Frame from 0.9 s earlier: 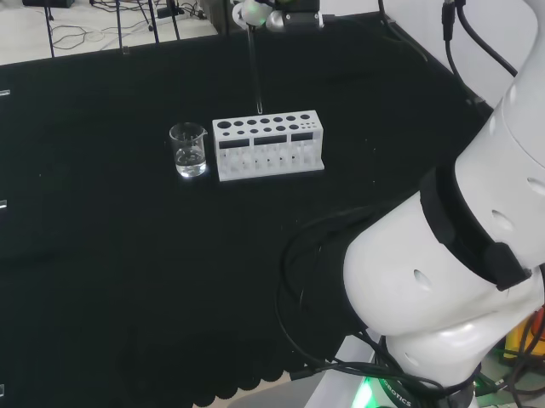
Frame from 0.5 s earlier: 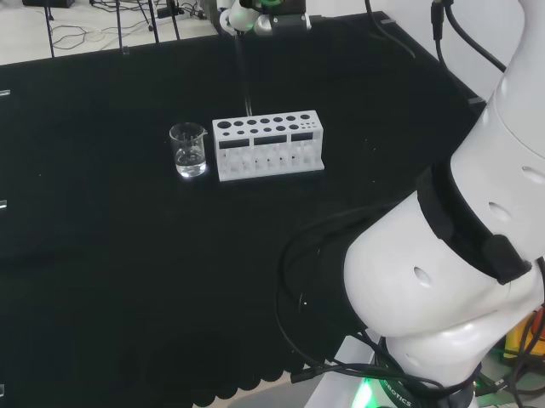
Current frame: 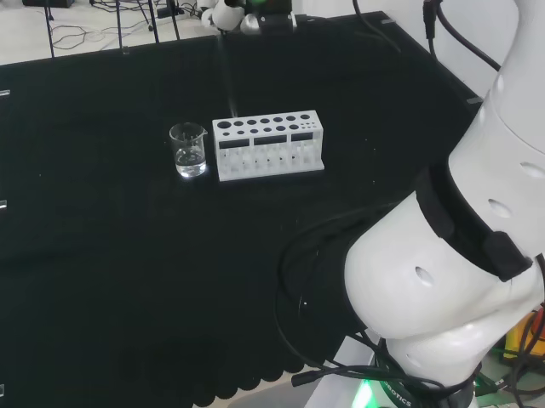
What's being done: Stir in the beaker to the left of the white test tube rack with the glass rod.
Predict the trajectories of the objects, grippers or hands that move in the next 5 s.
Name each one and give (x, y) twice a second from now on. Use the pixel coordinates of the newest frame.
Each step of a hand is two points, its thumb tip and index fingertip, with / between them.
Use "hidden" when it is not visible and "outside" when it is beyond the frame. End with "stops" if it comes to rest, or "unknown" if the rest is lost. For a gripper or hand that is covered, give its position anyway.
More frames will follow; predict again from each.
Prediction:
glass rod: (226, 68) (193, 67) (184, 78) (176, 88) (174, 99) (181, 113) (190, 111) (193, 112) (178, 117) (182, 112) (184, 110)
white five-fingered robot hand: (221, 27)/(215, 30) (191, 25)/(183, 30) (182, 37)/(175, 42) (174, 48)/(167, 53) (173, 60)/(166, 65) (182, 76)/(175, 82) (192, 74)/(185, 80) (195, 76)/(188, 82) (181, 81)/(174, 87) (186, 75)/(179, 81) (188, 73)/(181, 79)

